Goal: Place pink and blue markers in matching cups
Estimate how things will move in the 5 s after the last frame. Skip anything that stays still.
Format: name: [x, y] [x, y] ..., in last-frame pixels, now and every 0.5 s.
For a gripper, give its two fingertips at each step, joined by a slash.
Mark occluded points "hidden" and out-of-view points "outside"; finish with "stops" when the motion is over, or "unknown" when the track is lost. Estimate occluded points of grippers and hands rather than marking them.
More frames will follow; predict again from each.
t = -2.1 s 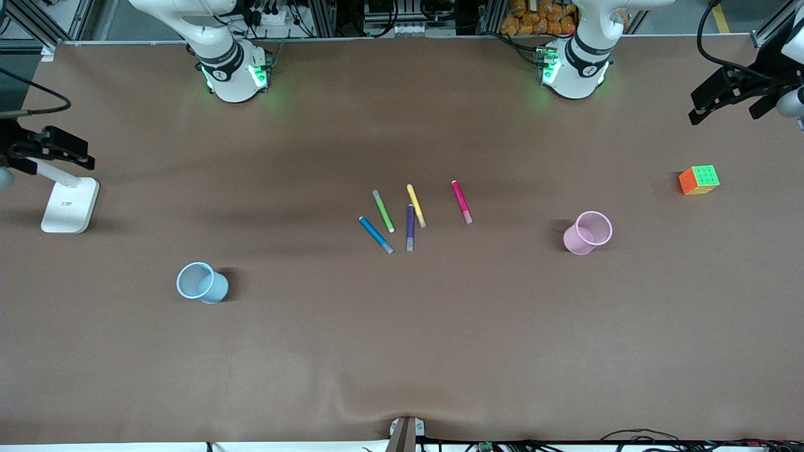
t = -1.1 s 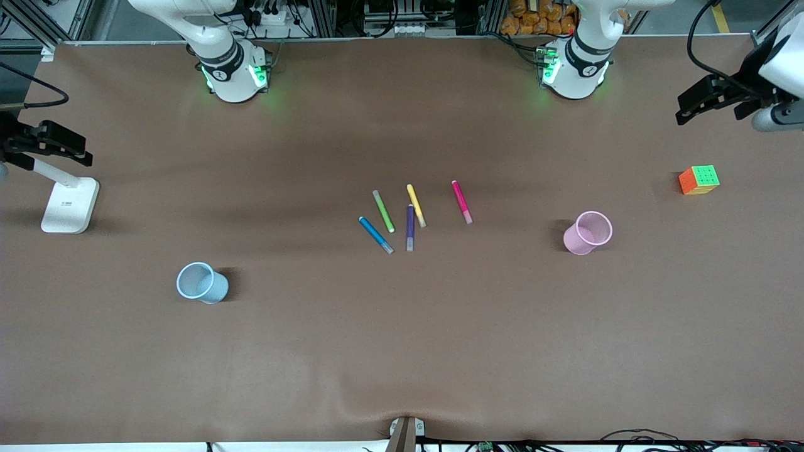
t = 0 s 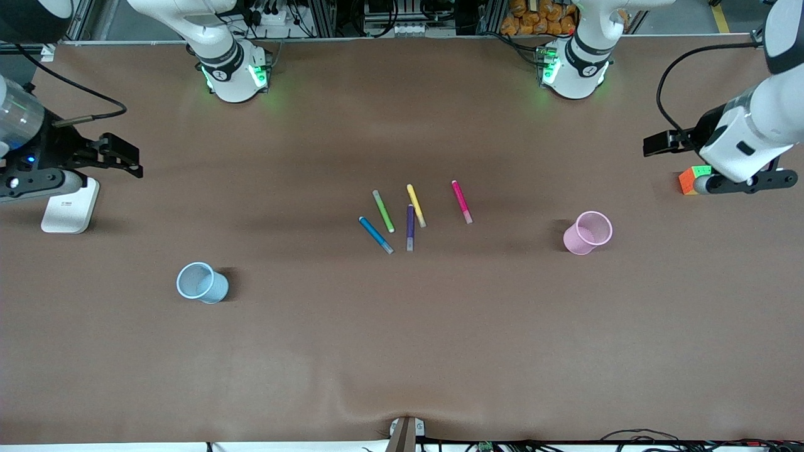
robot's left gripper: [648, 154]/[696, 149] [632, 158]/[679, 155] [603, 169]/[645, 163] [599, 170]/[641, 164] [583, 176]/[624, 168] [558, 184]/[597, 177] [556, 195]/[595, 187] [548, 198]/[585, 190] [521, 212]/[556, 199] [477, 217]/[508, 203] [461, 211]/[491, 198]
robot's right gripper: [89, 182]/[140, 173] [143, 199]/[190, 186] [233, 225]/[273, 207] [299, 235]/[332, 215] [343, 241]/[372, 221] [353, 248]/[379, 229] [355, 251]/[381, 233] [357, 252]/[380, 235] [359, 252]/[378, 238] [362, 251]/[375, 242] [366, 250]/[370, 246]

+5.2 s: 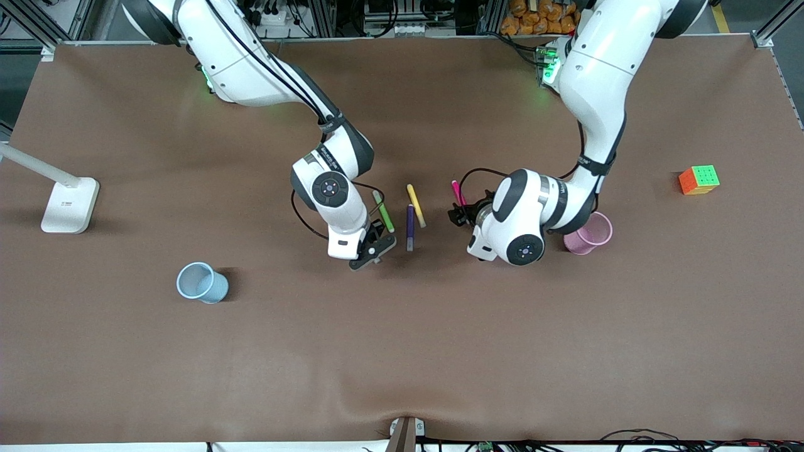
blue marker: [363, 244] hidden hidden hidden hidden [171, 279] [172, 280] [176, 279] hidden hidden hidden
pink marker: [461, 202] [461, 202] [461, 202] [461, 202] [462, 203] [465, 209] [500, 227] [553, 222] [604, 220] [655, 221] [643, 228]
robot's left gripper: [456, 206]/[486, 193] [451, 205]/[478, 191] [451, 212]/[477, 198] [452, 217]/[476, 203] [458, 213]/[467, 207] [461, 219]/[467, 216] [505, 238]/[512, 234] [553, 235]/[560, 231] [622, 222]/[631, 218] [659, 228]/[668, 225] [642, 237]/[650, 234]
robot's right gripper: [365, 250]/[370, 247] [341, 253]/[346, 250] [274, 261]/[278, 256] [216, 271]/[220, 265] [179, 279]/[183, 272] [179, 286]/[183, 280] [180, 286]/[184, 280] [184, 285]/[188, 279] [186, 287]/[193, 276] [184, 290]/[192, 276] [163, 289]/[181, 266]

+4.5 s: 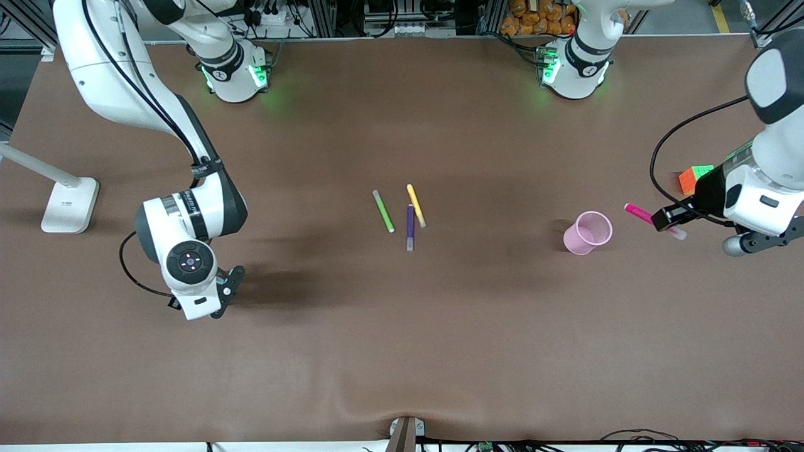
pink marker: [655, 221] [643, 228] [630, 233] [616, 230] [610, 231] [595, 234] stops
robot's left gripper: [659, 228]/[668, 225] [642, 237]/[650, 234] [633, 240]/[641, 238] [618, 234]/[626, 232] [612, 234]/[620, 232] [602, 241]/[623, 234] [614, 243]/[650, 232] [641, 224]/[685, 215] [696, 202]/[743, 190] [733, 177]/[785, 170] [729, 172]/[783, 167]
robot's right gripper: [184, 290]/[192, 276] [163, 289]/[181, 266] [142, 260]/[183, 232] [125, 229]/[173, 220] [97, 214]/[149, 208] [70, 208]/[123, 201] [59, 192]/[112, 188] [53, 193]/[105, 191] stops

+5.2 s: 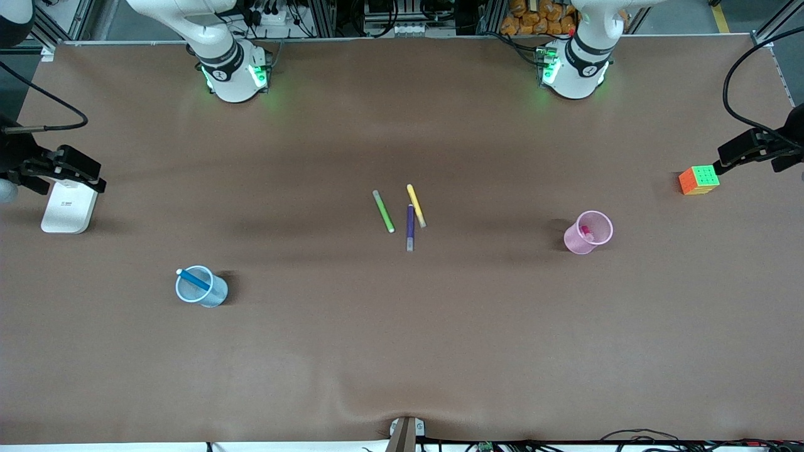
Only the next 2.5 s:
robot's left gripper: [720, 172]/[774, 169] [718, 172]/[773, 169] [718, 174]/[773, 171] [702, 170]/[758, 170] [699, 157]/[755, 156] [699, 155]/[755, 154]

